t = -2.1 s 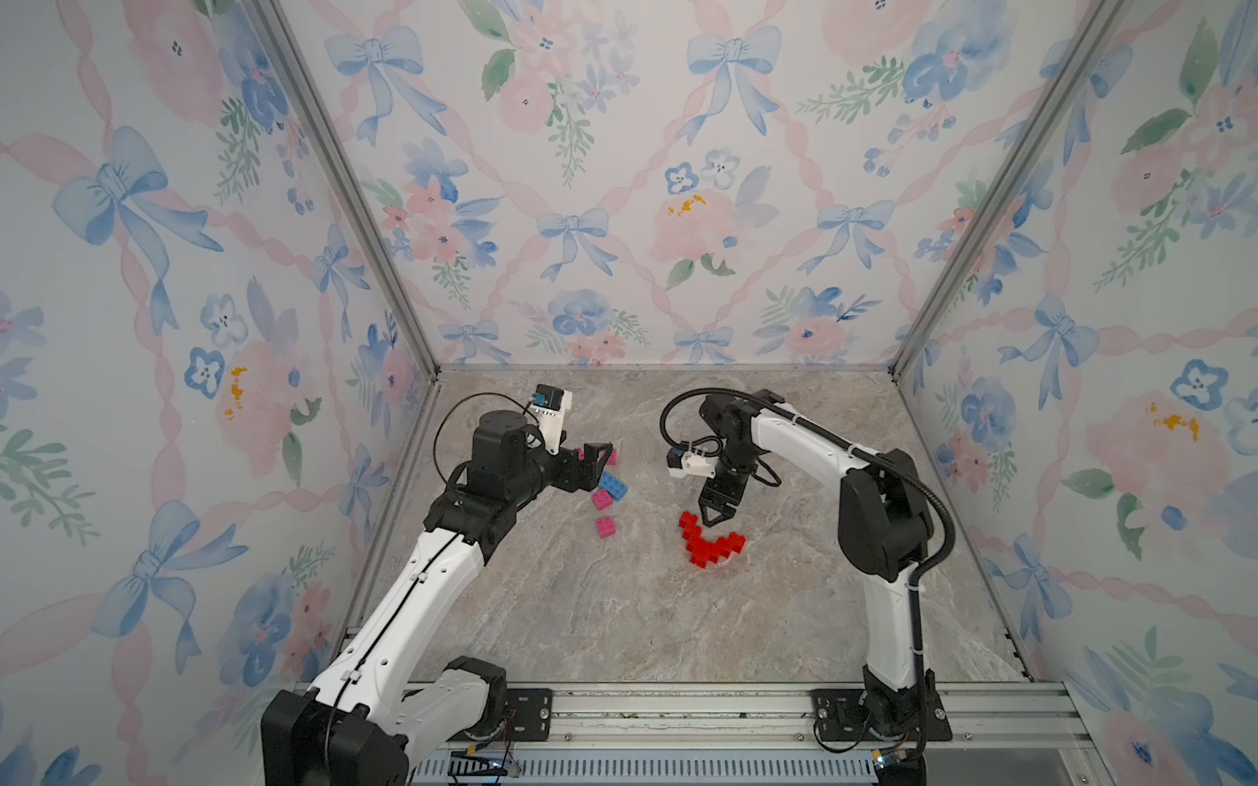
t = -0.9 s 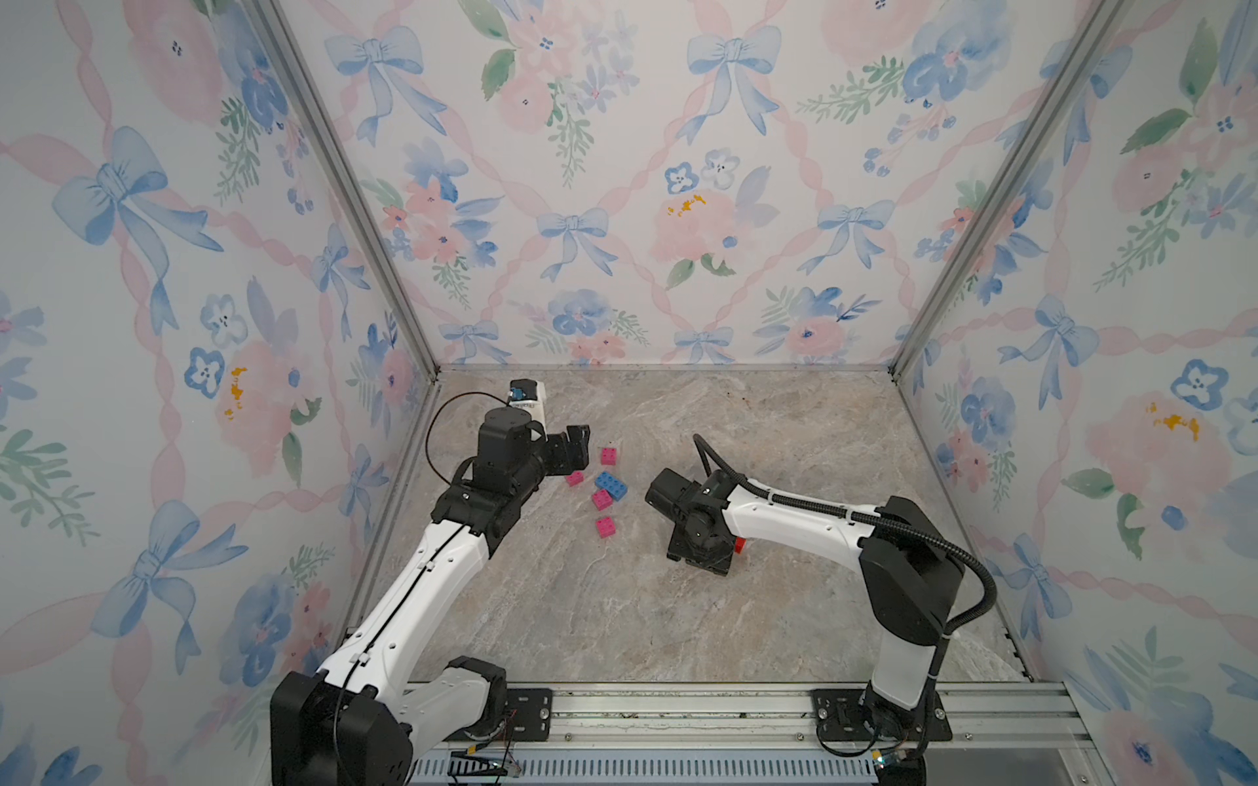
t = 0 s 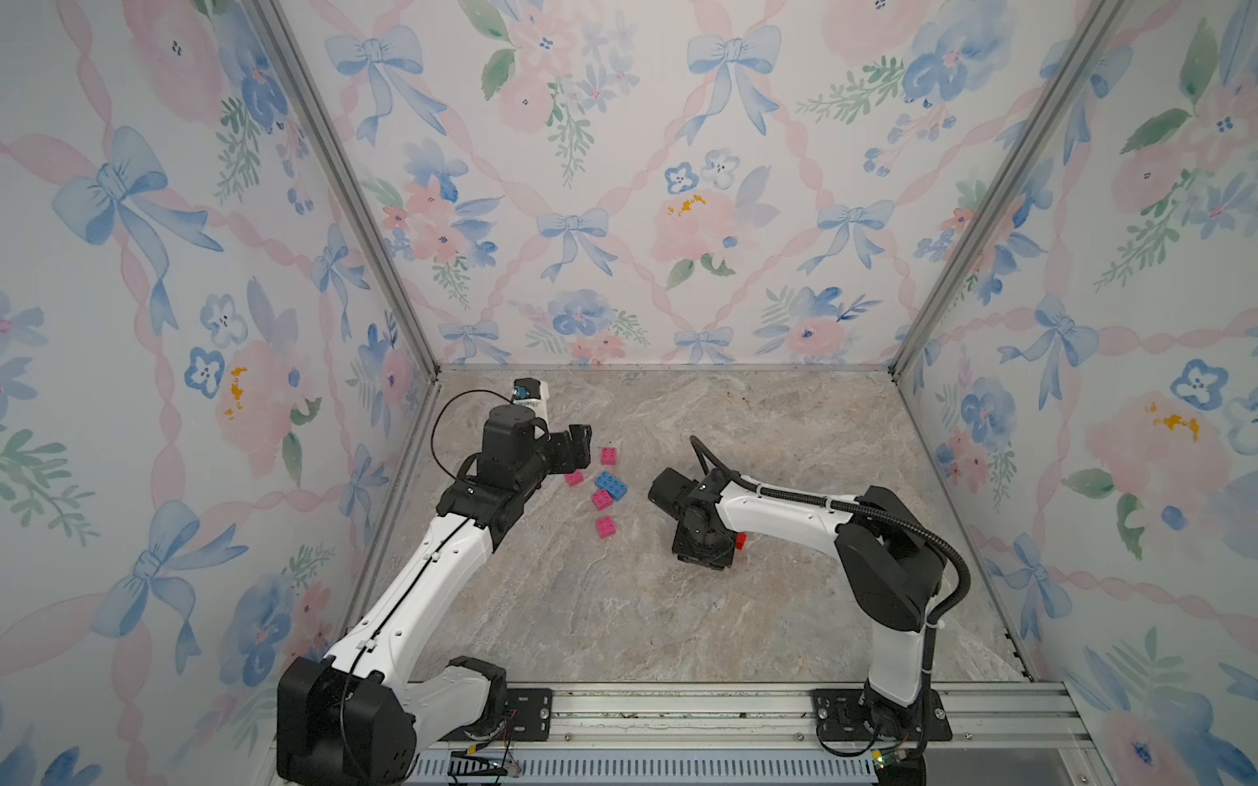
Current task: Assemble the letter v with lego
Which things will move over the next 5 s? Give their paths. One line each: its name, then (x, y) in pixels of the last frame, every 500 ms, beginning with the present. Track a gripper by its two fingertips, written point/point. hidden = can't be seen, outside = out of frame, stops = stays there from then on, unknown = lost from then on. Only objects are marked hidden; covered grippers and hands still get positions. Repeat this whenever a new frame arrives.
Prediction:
red V-shaped lego assembly: (715, 538) (714, 523) (716, 496) (717, 479) stops
pink lego brick: (609, 456) (609, 456) (609, 456) (609, 456) hidden hidden hidden hidden (692, 556) stops
robot's left gripper: (547, 432)/(589, 429) (549, 430)/(591, 426) (553, 433)/(592, 430) (563, 440)/(602, 437) (596, 444)/(627, 443) (600, 445)/(631, 444) (608, 454)/(622, 453) (664, 482)/(679, 482) (680, 548)/(707, 548) (626, 442)/(670, 456) (598, 460)/(634, 484)
robot's right gripper: (693, 557)/(712, 562) (710, 537)/(725, 539) (716, 496)/(731, 495) (706, 499)/(737, 497) (729, 491)/(768, 492) (735, 510)/(773, 512) (742, 510)/(779, 513) (767, 511)/(797, 517) (770, 510)/(802, 518) (771, 517)/(806, 524) (772, 520)/(808, 526)

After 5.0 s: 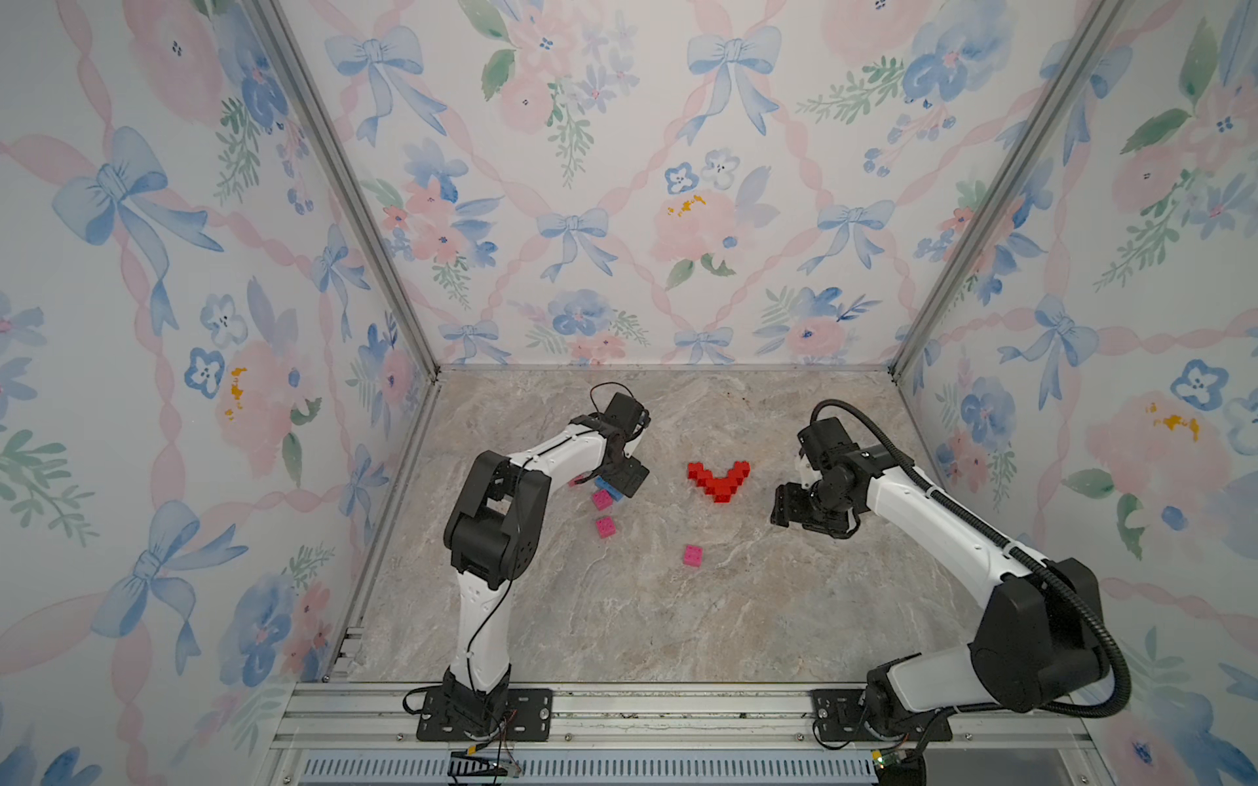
blue lego brick: (611, 485) hidden hidden hidden (723, 538) (723, 538) (723, 538) (728, 541) (740, 549) (731, 550) (702, 554)
pink lego brick: hidden hidden (576, 458) (576, 458) hidden (576, 458) (576, 458) (588, 486) (612, 540) (630, 560) (631, 560)
pink lego brick: (601, 499) (601, 501) hidden (601, 501) (601, 501) (601, 501) (601, 501) (601, 503) (628, 545) (651, 568) (651, 568)
pink lego brick: (605, 527) (605, 527) hidden hidden (605, 527) (605, 527) (605, 527) (605, 527) (609, 554) (607, 570) (607, 570)
robot's left gripper: (598, 460)/(634, 484) (604, 478)/(627, 490) (669, 500)/(699, 504) (711, 531)/(741, 533) (670, 465)/(718, 466) (565, 413)/(602, 413) (569, 438)/(595, 439) (579, 469)/(595, 470) (604, 523)/(619, 525) (595, 490)/(629, 484) (563, 473)/(595, 467)
robot's right gripper: (772, 520)/(808, 526) (775, 520)/(810, 526) (792, 520)/(829, 532) (799, 528)/(843, 544) (757, 540)/(807, 555) (713, 529)/(757, 554) (702, 527)/(744, 550) (710, 533)/(743, 547) (724, 541)/(757, 551) (712, 546)/(747, 549) (684, 551)/(717, 550)

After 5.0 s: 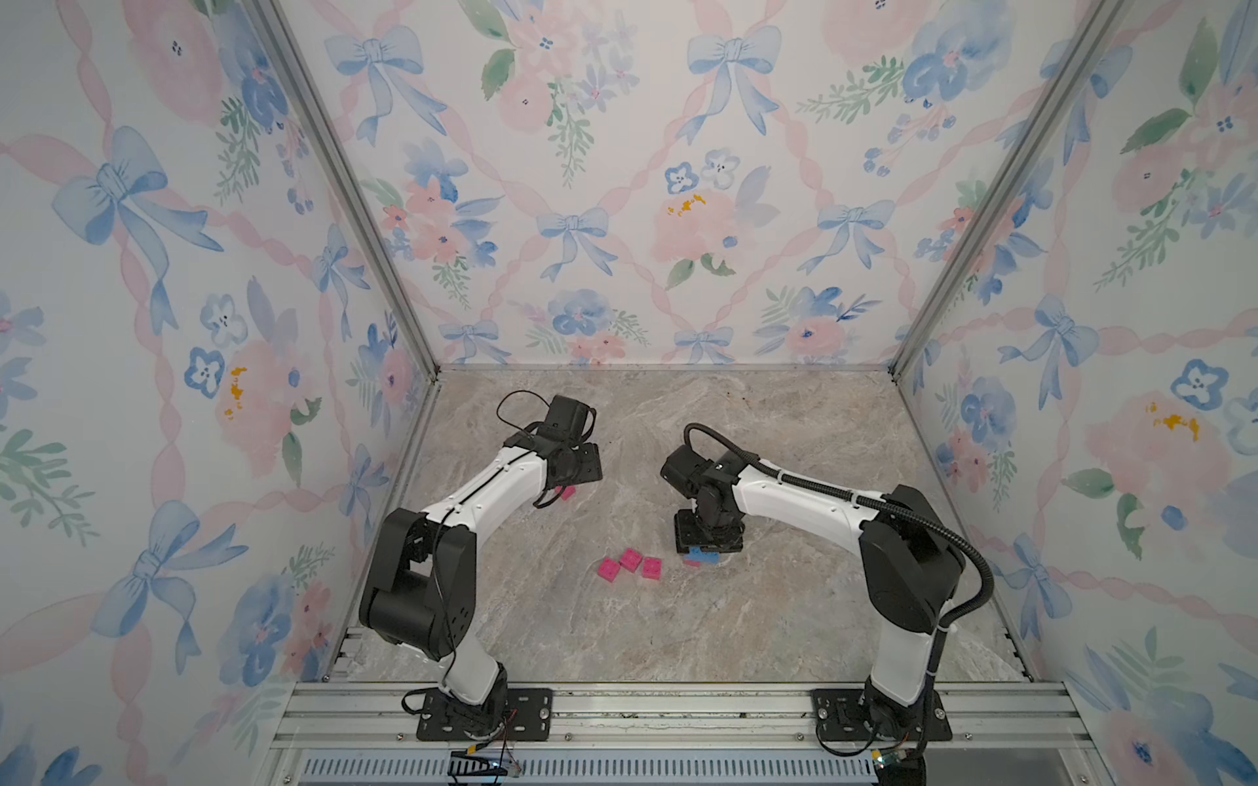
blue lego brick: (702, 554) (699, 554) (697, 554) (696, 553) (694, 552) (690, 547) (684, 534) stops
robot's left gripper: (563, 473)/(595, 467) (563, 473)/(594, 468) (563, 475)/(594, 470) (563, 475)/(594, 470) (564, 475)/(594, 470) (564, 475)/(594, 470) (559, 480)/(596, 476) (553, 479)/(592, 476) (558, 482)/(584, 483) (568, 501)/(583, 502) (660, 538)/(676, 539)
robot's right gripper: (684, 551)/(717, 550) (681, 551)/(715, 554) (680, 549)/(713, 553) (679, 549)/(711, 552) (678, 549)/(710, 552) (677, 550)/(709, 553) (666, 528)/(699, 526) (676, 513)/(725, 509) (707, 542)/(757, 538) (714, 543)/(765, 539) (770, 540)/(816, 548)

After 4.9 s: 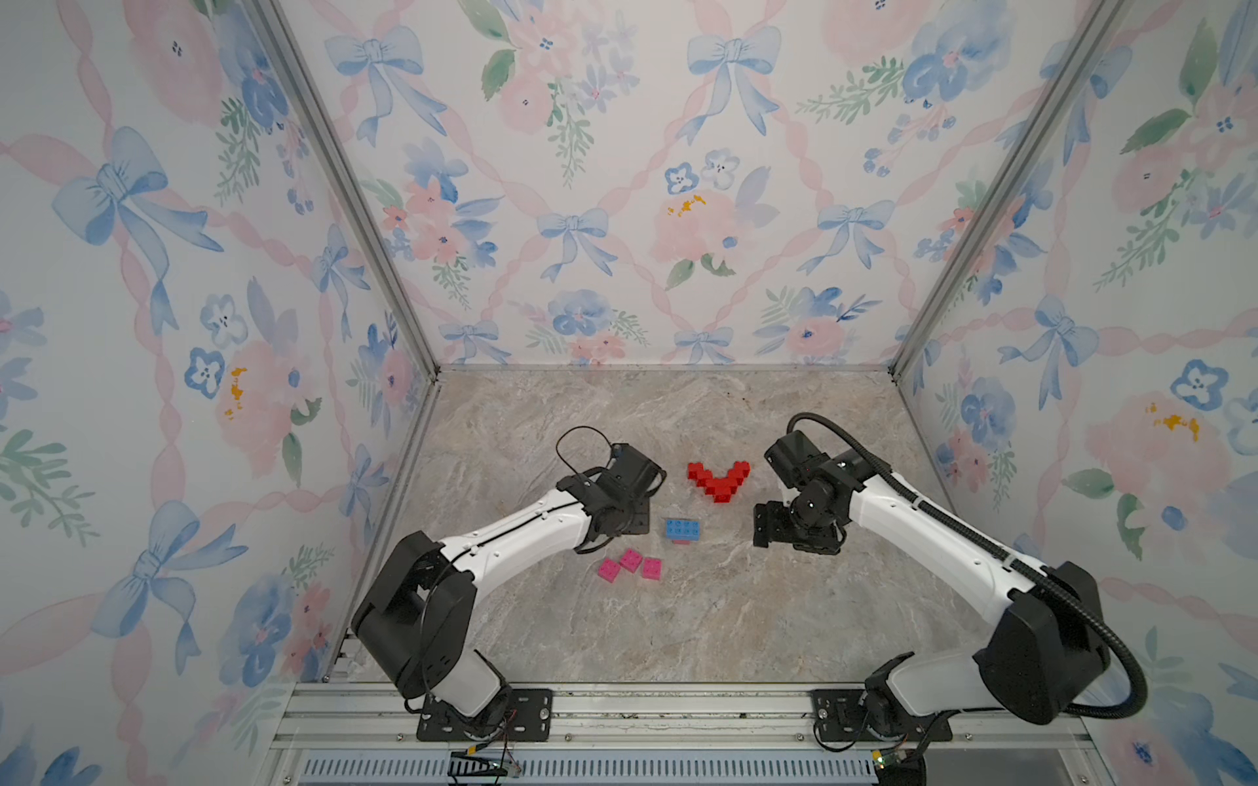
robot's left gripper: (620, 515)/(636, 516) (723, 596)/(741, 598) (716, 575)/(762, 584) (608, 447)/(624, 445) (553, 450)/(555, 449) (547, 441)/(553, 440) (544, 440)/(566, 437) (557, 452)/(579, 450) stops
robot's right gripper: (757, 542)/(804, 547) (798, 544)/(842, 555) (795, 547)/(847, 560) (698, 570)/(741, 571) (644, 570)/(676, 572) (652, 568)/(668, 570) (693, 573)/(708, 575) (752, 587)/(767, 592) (748, 589)/(762, 595) stops

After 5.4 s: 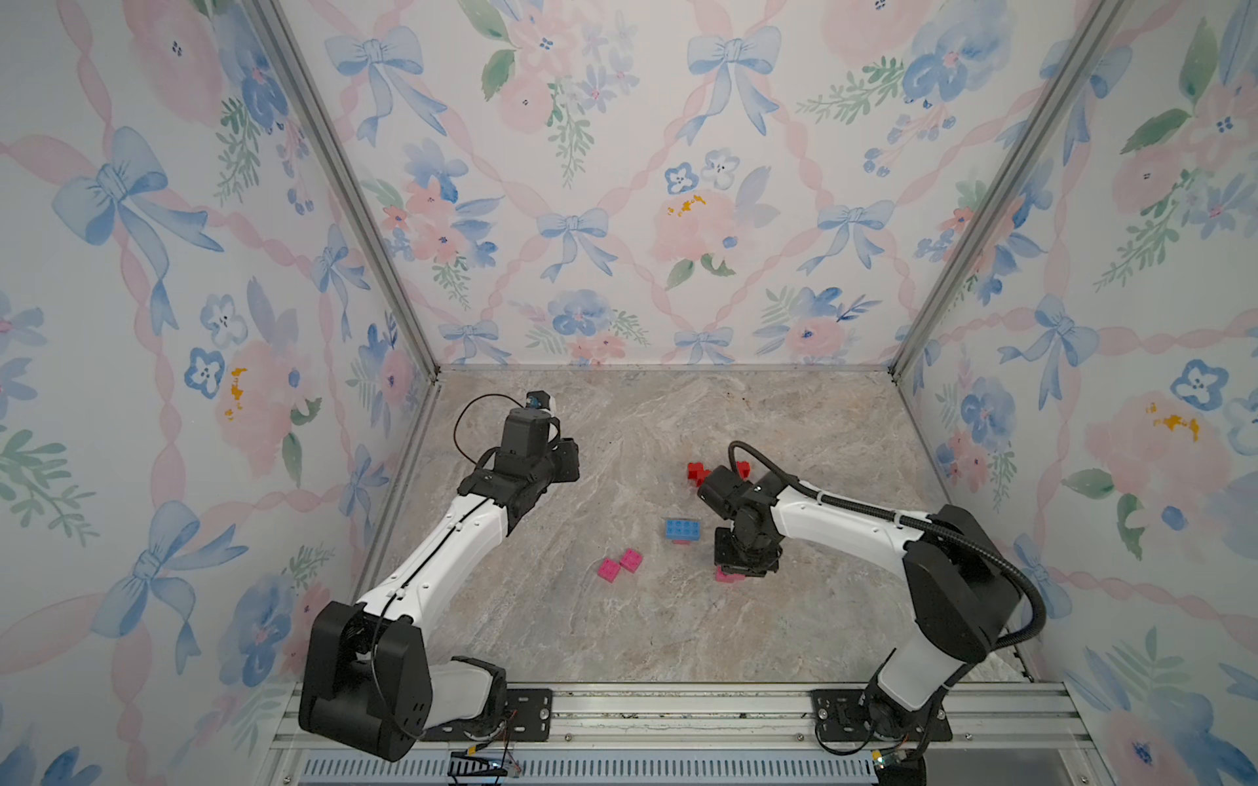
robot's left gripper: (557, 450)/(577, 448) (559, 452)/(580, 450) (564, 453)/(585, 452) (565, 456)/(595, 454) (584, 511)/(618, 513) (590, 540)/(615, 542) (618, 546)/(627, 548) (611, 539)/(640, 544) (592, 563)/(627, 573) (593, 573)/(625, 581) (602, 570)/(620, 574)
robot's right gripper: (728, 571)/(743, 573) (714, 566)/(731, 564) (718, 560)/(734, 560) (712, 563)/(738, 563) (724, 539)/(762, 540) (747, 547)/(784, 547) (755, 553)/(792, 554) (757, 552)/(794, 553) stops

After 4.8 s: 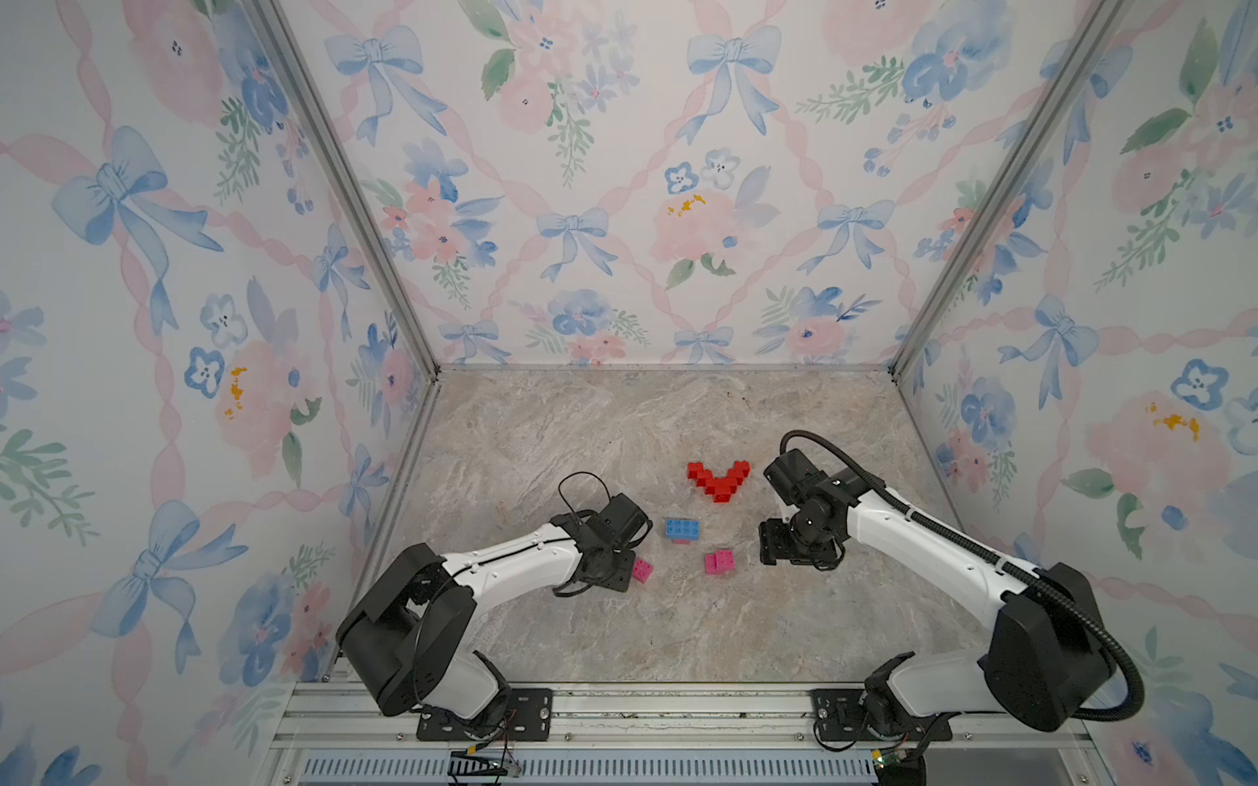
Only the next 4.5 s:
robot's left gripper: (599, 569)/(624, 575) (605, 568)/(621, 572) (627, 550)/(642, 556) (626, 557)/(640, 565) (627, 556)/(640, 565) (628, 555)/(641, 563) (628, 557)/(646, 564) (637, 509)/(673, 516) (632, 529)/(654, 527) (656, 523)/(673, 520)
robot's right gripper: (764, 558)/(801, 559) (765, 558)/(802, 560) (765, 558)/(802, 559) (766, 557)/(803, 559) (767, 558)/(804, 560) (768, 559)/(805, 561) (766, 559)/(803, 561) (736, 536)/(770, 538) (713, 526)/(735, 528) (725, 540)/(737, 540)

